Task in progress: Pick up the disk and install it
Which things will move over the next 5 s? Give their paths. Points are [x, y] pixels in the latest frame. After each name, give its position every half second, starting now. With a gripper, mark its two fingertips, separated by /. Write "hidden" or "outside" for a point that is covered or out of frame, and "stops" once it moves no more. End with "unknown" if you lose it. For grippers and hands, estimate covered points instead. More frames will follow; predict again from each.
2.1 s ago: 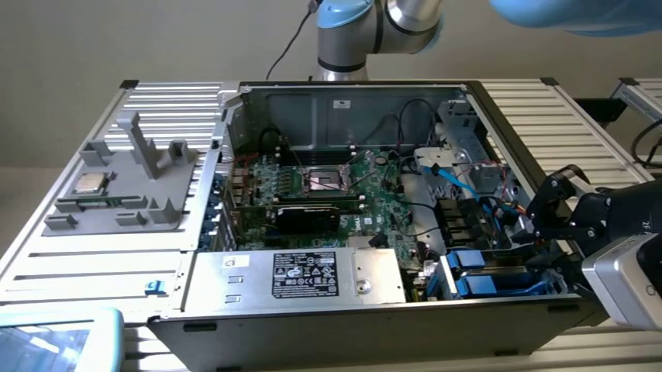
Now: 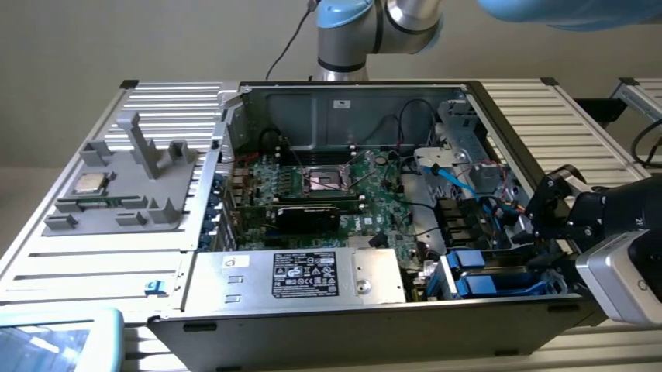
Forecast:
black power connector with red wires: [519, 249] [519, 249] [519, 249] [519, 249] [520, 248] [521, 246] [523, 243] [526, 238] [531, 232] [533, 229] [536, 225]
gripper: [522, 237]/[536, 258] [522, 237]/[536, 258] [524, 241]/[533, 255] [526, 244]/[531, 252] [527, 245]/[530, 250] [530, 241]/[533, 247] [532, 239]/[536, 244] [536, 232]/[540, 238] [539, 228]/[543, 233] [542, 222]/[547, 228] [545, 219]/[550, 224]

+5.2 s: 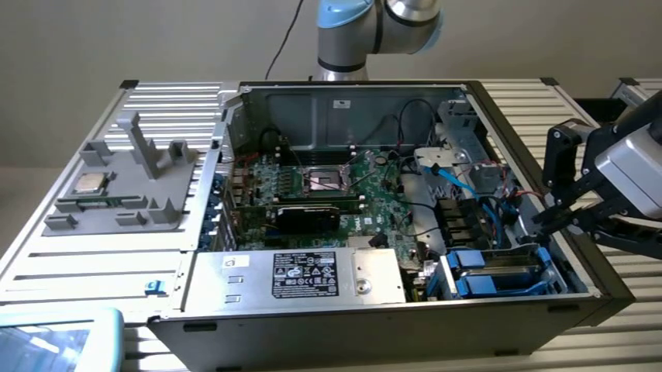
black power connector with red wires: [537, 223] [536, 222] [536, 222] [535, 221] [535, 220] [536, 226] [537, 232] [534, 234] [531, 235] stops
gripper: [545, 219]/[550, 224] [545, 219]/[550, 224] [545, 219]/[550, 224] [545, 219]/[550, 224] [542, 216]/[547, 221] [543, 222]/[548, 228] [546, 228]/[551, 234] [540, 232]/[545, 237] [535, 232]/[540, 237] stops

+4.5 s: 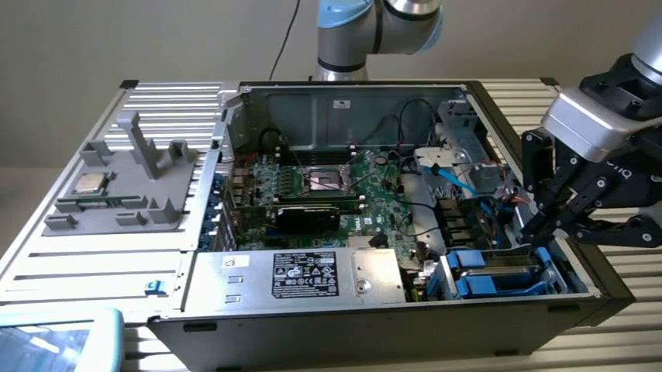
black power connector with red wires: [529, 236] [527, 236] [526, 237] [523, 237] [520, 235] stops
gripper: [534, 233]/[539, 238] [534, 234]/[538, 239] [533, 234]/[537, 239] [530, 234]/[534, 239] [526, 232]/[530, 237] [523, 233]/[527, 238] stops

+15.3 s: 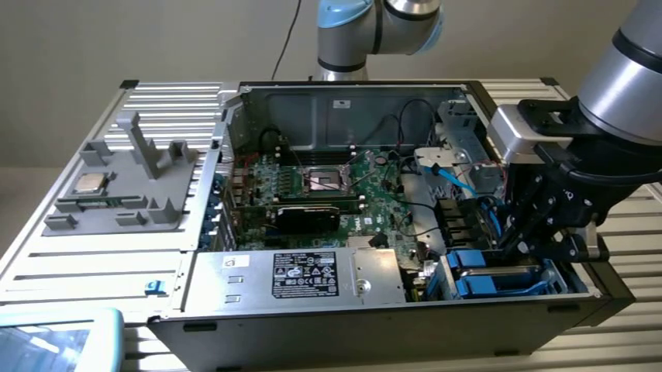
gripper: [509, 247]/[512, 252] [509, 247]/[512, 252] [509, 247]/[512, 252] [509, 239]/[517, 255] [516, 232]/[525, 249] [525, 224]/[535, 241] [532, 209]/[543, 226] [534, 194]/[546, 209] [527, 193]/[538, 208] [520, 190]/[530, 205] [519, 190]/[530, 205]

